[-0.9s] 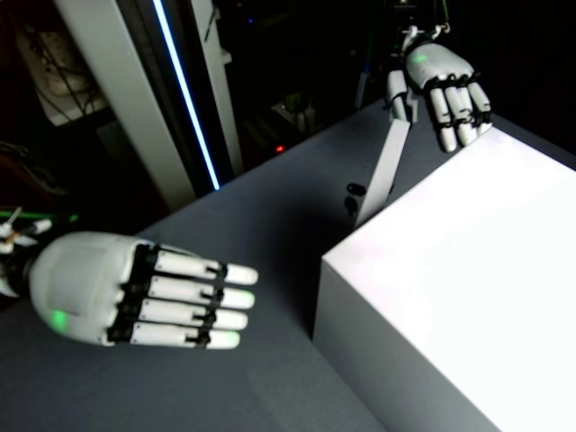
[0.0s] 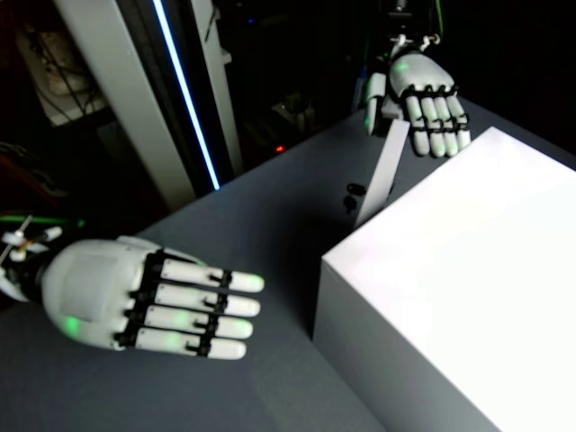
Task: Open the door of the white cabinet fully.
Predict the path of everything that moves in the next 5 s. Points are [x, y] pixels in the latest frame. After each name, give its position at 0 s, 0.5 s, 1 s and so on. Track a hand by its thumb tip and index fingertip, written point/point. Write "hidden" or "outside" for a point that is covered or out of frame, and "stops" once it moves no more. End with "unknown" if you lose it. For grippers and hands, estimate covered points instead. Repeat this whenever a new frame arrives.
white cabinet door: [379, 183] [372, 183] [365, 183] [343, 189] [321, 196] [292, 210] [268, 226] [263, 230] stops
left robot hand: [206, 267]/[262, 283] [207, 260]/[262, 283] [209, 253]/[263, 282] [209, 254]/[262, 284] [210, 255]/[262, 286] [210, 257]/[262, 288] [211, 260]/[263, 290] [212, 262]/[264, 291] [212, 263]/[264, 291] [212, 265]/[264, 293] [211, 270]/[262, 299]
right robot hand: [370, 132]/[422, 153] [361, 136]/[405, 161] [352, 140]/[388, 168] [334, 144]/[363, 179] [315, 147]/[337, 189] [299, 157]/[308, 195] [286, 171]/[282, 201] [277, 176]/[270, 203] [288, 172]/[285, 200] [311, 164]/[315, 196] [357, 146]/[391, 174]

